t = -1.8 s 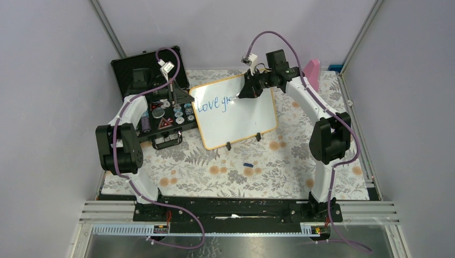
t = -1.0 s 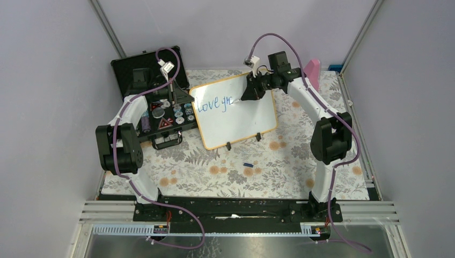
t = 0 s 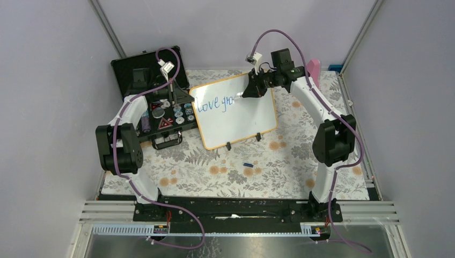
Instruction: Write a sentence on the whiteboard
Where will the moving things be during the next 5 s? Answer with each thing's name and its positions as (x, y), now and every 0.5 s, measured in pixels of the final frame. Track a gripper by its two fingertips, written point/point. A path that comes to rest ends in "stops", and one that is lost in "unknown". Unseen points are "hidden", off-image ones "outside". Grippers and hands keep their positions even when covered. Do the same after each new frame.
white marker with blue tip: (242, 96) (245, 93) (244, 93) (244, 96) (245, 97) (245, 94) (246, 93) (246, 97) (248, 93) (249, 93) (254, 96)
robot's right gripper: (243, 95)/(244, 95) (245, 92)/(246, 91) (245, 92)/(245, 92) (245, 96)/(245, 95) (245, 97)/(246, 96) (246, 93)/(247, 93) (246, 92)/(247, 92) (247, 97)/(247, 97) (249, 92)/(249, 92) (250, 94)/(250, 93) (256, 95)/(256, 95)

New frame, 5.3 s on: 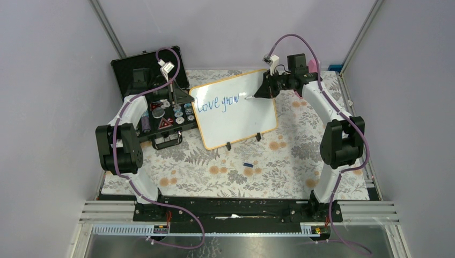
white marker with blue tip: (255, 96) (254, 94) (254, 91) (254, 91) (251, 91) (251, 93) (251, 95) (252, 97) (253, 100) (250, 104) (247, 108)

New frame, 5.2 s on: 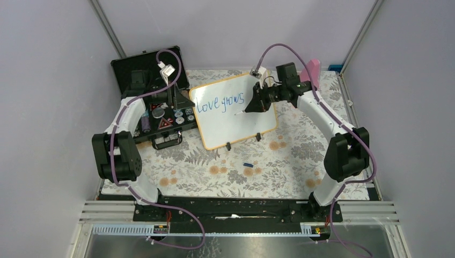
white marker with blue tip: (246, 110) (232, 120) (228, 127) (226, 130) (226, 128) (229, 126) stops
robot's left gripper: (192, 102)/(195, 104) (193, 111)/(196, 113) (195, 113)/(197, 114) (193, 122)/(195, 123) (199, 118)/(201, 120) stops
robot's right gripper: (246, 110)/(246, 109) (231, 120)/(232, 120) (225, 126)/(226, 125) (226, 130)/(226, 130) (227, 126)/(228, 126) stops

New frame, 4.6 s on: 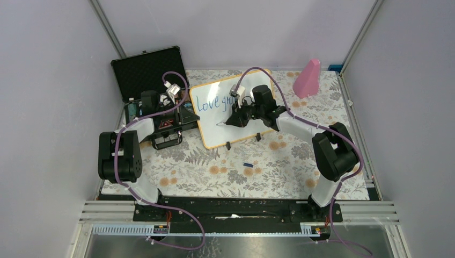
white marker with blue tip: (227, 123) (227, 125) (228, 126) (229, 124) (230, 116) (230, 113) (230, 116) (231, 121) stops
robot's right gripper: (227, 122)/(227, 122) (227, 124)/(228, 124) (229, 126)/(229, 125) (230, 125)/(230, 124) (230, 115)/(230, 114) (230, 112)/(230, 111) (231, 116)/(231, 115) (231, 120)/(231, 120) stops

